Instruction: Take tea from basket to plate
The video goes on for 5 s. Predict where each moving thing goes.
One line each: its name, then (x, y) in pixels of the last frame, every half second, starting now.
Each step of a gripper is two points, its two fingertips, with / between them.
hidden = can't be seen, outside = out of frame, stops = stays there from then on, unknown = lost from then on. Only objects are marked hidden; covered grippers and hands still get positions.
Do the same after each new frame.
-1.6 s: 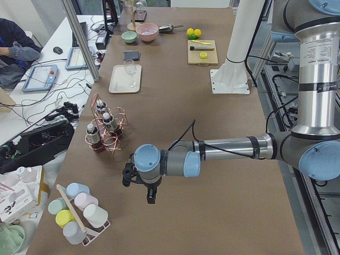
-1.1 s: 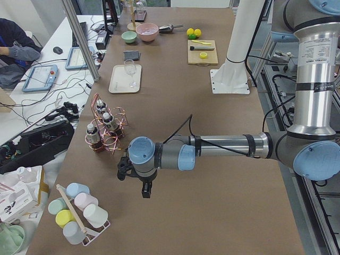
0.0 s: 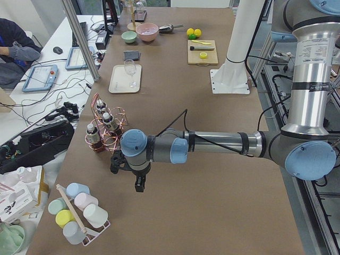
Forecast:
robot's left gripper: (142, 187)/(145, 168) (121, 162)/(129, 144) (109, 147)/(121, 132) (103, 134)/(119, 123) (94, 124)/(114, 118) (101, 112)/(118, 101) (95, 109)/(113, 102) (102, 108)/(118, 97) (98, 110)/(116, 103) (82, 112)/(101, 107) (77, 105)/(95, 102)

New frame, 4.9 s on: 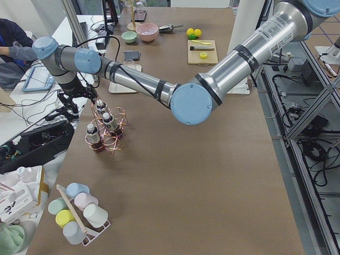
copper wire basket: (108, 129) (108, 129) (108, 129) (108, 129) (108, 129) (108, 129) (107, 131) (106, 132) (111, 121) (116, 109) (127, 97)
tea bottle with white cap: (103, 112) (103, 112) (103, 112) (103, 112) (103, 112) (103, 112) (101, 112) (98, 113) (103, 103) (107, 93) (118, 84)
tea bottle with white cap: (112, 125) (112, 125) (112, 125) (112, 125) (112, 125) (111, 125) (111, 126) (111, 126) (116, 115) (121, 104) (132, 93)
tea bottle with white cap: (94, 138) (94, 138) (94, 138) (94, 138) (94, 138) (94, 138) (94, 140) (94, 141) (98, 130) (104, 117) (116, 106)
robot's left gripper: (76, 107)/(94, 104) (82, 101)/(99, 98) (88, 100)/(105, 99) (91, 105)/(107, 104) (90, 105)/(106, 105) (89, 105)/(103, 104) (91, 105)/(100, 105) (89, 105)/(93, 105) (88, 99)/(92, 99) (93, 86)/(98, 86) (117, 68)/(121, 69)

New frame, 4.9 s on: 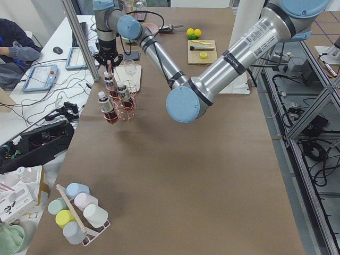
copper wire basket: (120, 100) (149, 91) (159, 83) (166, 75) (166, 70) (169, 71) (172, 71) (175, 72) stops
tea bottle with white cap: (110, 86) (139, 79) (148, 72) (155, 66) (156, 58) (160, 59) (164, 61) (167, 62) stops
tea bottle with white cap: (125, 96) (153, 86) (163, 78) (171, 71) (171, 67) (174, 67) (178, 68) (181, 68) stops
tea bottle with white cap: (107, 108) (140, 100) (151, 91) (160, 83) (159, 77) (162, 78) (166, 79) (168, 79) stops
robot's left gripper: (109, 72)/(114, 72) (135, 63)/(139, 64) (149, 57)/(153, 57) (157, 49)/(160, 49) (163, 45)/(167, 45) (168, 45)/(172, 45) (169, 46)/(172, 46) (170, 47)/(173, 47) stops
robot's right gripper: (169, 4)/(166, 0) (169, 4)/(166, 0) (169, 4)/outside (170, 3)/outside (170, 3)/outside (169, 3)/outside (163, 5)/(160, 1) (160, 11)/(159, 8) (160, 17)/(159, 14) (159, 23)/(159, 20) (158, 28)/(159, 25)

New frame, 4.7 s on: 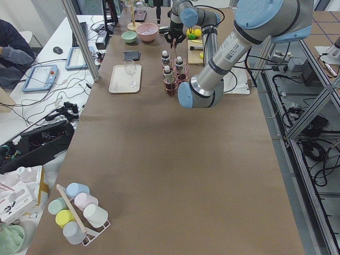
robot's right gripper: (159, 26)/(160, 23) (156, 29)/(157, 26) (155, 34)/(157, 32) (157, 41)/(159, 38) (156, 45)/(159, 42) (156, 49)/(161, 45) (155, 52)/(162, 47) (155, 53)/(163, 48) (157, 54)/(165, 49) (161, 57)/(168, 51) (164, 57)/(168, 54)

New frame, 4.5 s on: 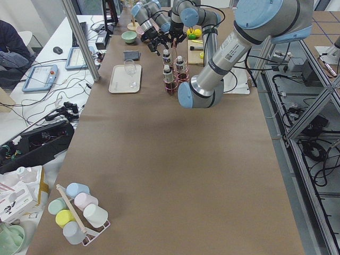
tea bottle with white cap: (167, 63) (167, 62) (167, 62) (167, 62) (167, 59) (166, 54) (164, 49) (162, 45) (156, 45) (150, 44) (143, 44)
robot's right gripper: (160, 57)/(168, 51) (164, 57)/(168, 54) (165, 57)/(169, 54) (166, 55)/(169, 53) (167, 54)/(170, 51) (169, 49)/(172, 47) (165, 41)/(169, 39) (160, 31)/(164, 29) (155, 29)/(159, 28) (148, 33)/(152, 32) (141, 35)/(145, 33)

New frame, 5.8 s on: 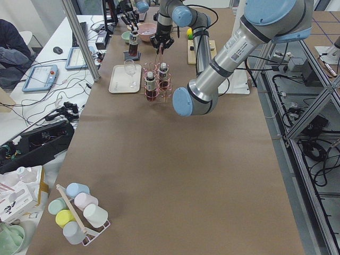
copper wire basket: (158, 80) (152, 99) (146, 117) (137, 132) (127, 146) (118, 155) (114, 158) (115, 157) (116, 157) (118, 156) (119, 156)
tea bottle with white cap: (133, 44) (129, 44) (125, 45) (123, 46) (121, 45) (120, 45) (119, 46) (117, 47) (115, 48) stops
tea bottle with white cap: (164, 76) (158, 95) (152, 113) (144, 129) (134, 143) (124, 152) (119, 154) (120, 154) (122, 154) (123, 153) (125, 153)
tea bottle with white cap: (151, 87) (143, 108) (136, 129) (126, 146) (114, 160) (103, 169) (97, 170) (98, 170) (101, 170) (104, 170) (108, 170)
robot's left gripper: (158, 55)/(161, 55) (151, 74)/(155, 74) (138, 93)/(143, 93) (120, 115)/(125, 115) (106, 132)/(111, 132) (100, 138)/(105, 138) (100, 138)/(105, 138) (101, 139)/(106, 139) (102, 139)/(107, 139) (102, 136)/(108, 136) (103, 133)/(113, 134)
robot's right gripper: (135, 32)/(138, 31) (133, 31)/(136, 31) (131, 32)/(134, 32) (130, 32)/(132, 32) (127, 32)/(129, 32) (125, 33)/(127, 33) (123, 33)/(124, 33) (121, 35)/(122, 35) (118, 36)/(119, 35) (116, 36)/(117, 35) (114, 35)/(115, 34)

